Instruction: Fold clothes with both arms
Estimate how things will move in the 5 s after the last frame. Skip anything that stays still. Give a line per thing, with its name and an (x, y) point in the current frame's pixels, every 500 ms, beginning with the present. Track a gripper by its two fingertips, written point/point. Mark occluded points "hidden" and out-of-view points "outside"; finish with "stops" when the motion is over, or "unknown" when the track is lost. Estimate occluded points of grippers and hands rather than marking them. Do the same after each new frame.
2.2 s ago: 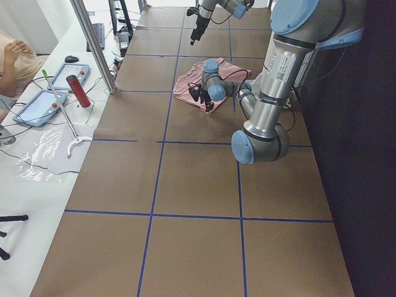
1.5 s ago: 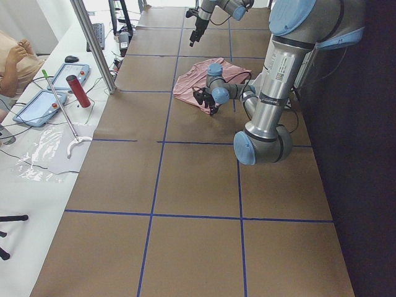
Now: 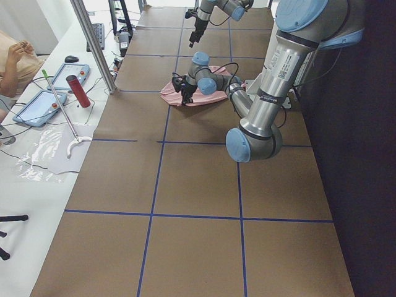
pink shirt: (201, 88) (193, 91) (184, 94) (180, 96) stops
robot's left gripper: (182, 105)/(182, 104) (151, 100)/(151, 100) (143, 105)/(142, 102) (148, 107)/(146, 100) stops
robot's right gripper: (191, 49)/(197, 44) (190, 49)/(196, 44) (188, 52)/(194, 48) (193, 67)/(199, 62) (207, 81)/(214, 77) (210, 88)/(216, 84) (210, 87)/(217, 84) (213, 86)/(219, 82) stops

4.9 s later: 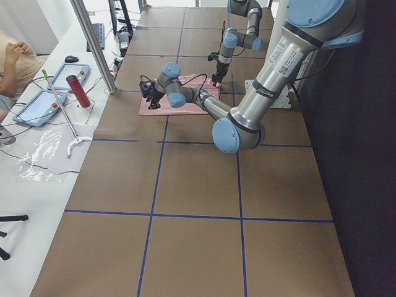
pink shirt: (180, 95) (180, 95) (180, 95) (180, 95) (181, 95) (181, 95) (181, 95) (181, 95) (185, 92) stops
robot's left gripper: (150, 109)/(148, 102) (150, 109)/(148, 102) (150, 109)/(148, 102) (154, 106)/(152, 99) (183, 103)/(180, 95) (211, 109)/(207, 102) (223, 112)/(218, 105) (223, 110)/(221, 108) (221, 102)/(221, 102) (224, 78)/(224, 78) (200, 80)/(200, 80)
robot's right gripper: (215, 87)/(220, 83) (216, 87)/(219, 85) (216, 85)/(216, 85) (216, 84)/(216, 84) (216, 80)/(216, 80) (217, 78)/(217, 78) (217, 78)/(217, 78) (217, 78)/(217, 78) (219, 77)/(219, 77) (225, 60)/(225, 60) (195, 59)/(195, 59)

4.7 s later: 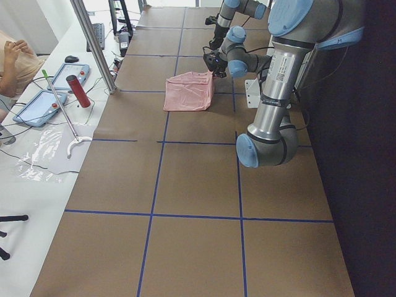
pink shirt: (189, 92) (186, 93) (183, 93) (181, 92) stops
robot's left gripper: (214, 76)/(214, 76) (194, 85)/(194, 84) (179, 93)/(179, 93) (146, 110)/(145, 104) (144, 120)/(145, 106) (129, 150)/(136, 135) (108, 188)/(122, 168) (123, 220)/(136, 196) (158, 220)/(166, 196) (162, 216)/(168, 192) (165, 214)/(171, 191)
robot's right gripper: (213, 57)/(213, 57) (186, 62)/(186, 62) (177, 69)/(177, 69) (157, 74)/(160, 73) (154, 62)/(161, 56) (156, 30)/(159, 25) (163, 2)/outside (179, 2)/outside (184, 4)/outside (186, 7)/(185, 2) (186, 11)/(185, 6)

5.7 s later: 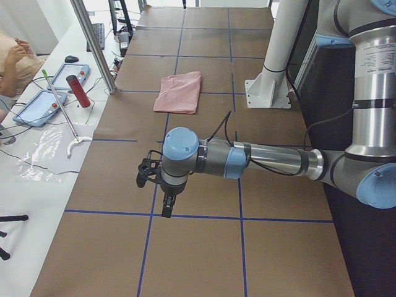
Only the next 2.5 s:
robot's left gripper: (167, 214)/(172, 190) (166, 211)/(172, 188) (172, 212)/(177, 189) (179, 211)/(182, 189) (182, 213)/(187, 191) (182, 212)/(187, 190)

